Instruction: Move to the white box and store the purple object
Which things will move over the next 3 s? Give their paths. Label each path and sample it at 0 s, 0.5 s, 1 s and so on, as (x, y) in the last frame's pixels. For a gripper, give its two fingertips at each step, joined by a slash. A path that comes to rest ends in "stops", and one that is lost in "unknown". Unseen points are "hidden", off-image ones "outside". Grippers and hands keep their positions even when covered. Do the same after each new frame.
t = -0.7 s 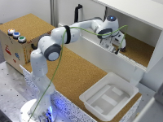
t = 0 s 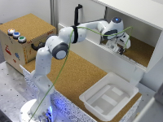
small purple object: (122, 50) (122, 50) (122, 50) (122, 50) (120, 50) (118, 55) (115, 69)
gripper: (124, 48)/(116, 44) (126, 48)/(118, 44) (126, 48)/(121, 46) (125, 47)/(122, 46) (122, 48)/(119, 46) (119, 54)/(116, 52) (118, 68)/(115, 66)

